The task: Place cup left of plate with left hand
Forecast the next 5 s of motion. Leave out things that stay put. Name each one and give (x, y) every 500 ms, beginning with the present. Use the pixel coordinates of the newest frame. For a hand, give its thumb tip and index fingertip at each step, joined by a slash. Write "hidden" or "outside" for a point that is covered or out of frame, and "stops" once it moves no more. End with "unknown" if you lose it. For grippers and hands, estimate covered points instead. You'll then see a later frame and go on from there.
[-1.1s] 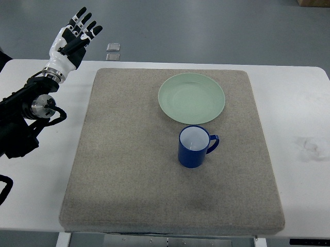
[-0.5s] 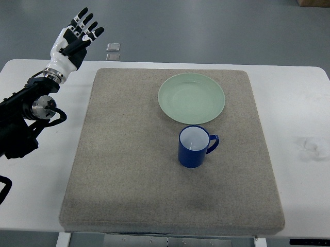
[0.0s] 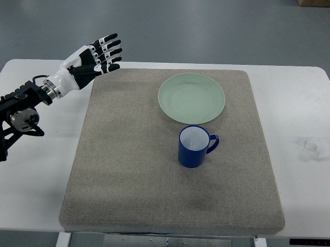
blue mug with white interior: (195, 147) (195, 147) (195, 147) (195, 147) (195, 147) (195, 147) (195, 147) (194, 150) (192, 151) (191, 137) (167, 110)
black and white robot hand: (119, 66)/(117, 35) (136, 93)/(141, 59) (153, 119)/(166, 83) (170, 145)/(190, 106) (174, 154)/(195, 116) (181, 158)/(201, 120) (189, 160)/(210, 124) (192, 161)/(211, 132) (194, 161)/(211, 139) (195, 145)/(210, 122) (171, 115)/(182, 91)

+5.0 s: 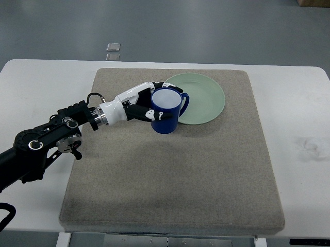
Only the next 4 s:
blue mug with white interior: (168, 110) (128, 93) (106, 90) (114, 93) stops
black and white robot hand: (172, 115)/(183, 91) (135, 97)/(140, 72) (115, 91)/(114, 67) (124, 93)/(122, 70) (125, 94)/(122, 68) (102, 69)/(91, 44) (79, 44)/(60, 20) (84, 32)/(63, 12) (96, 40)/(78, 25)

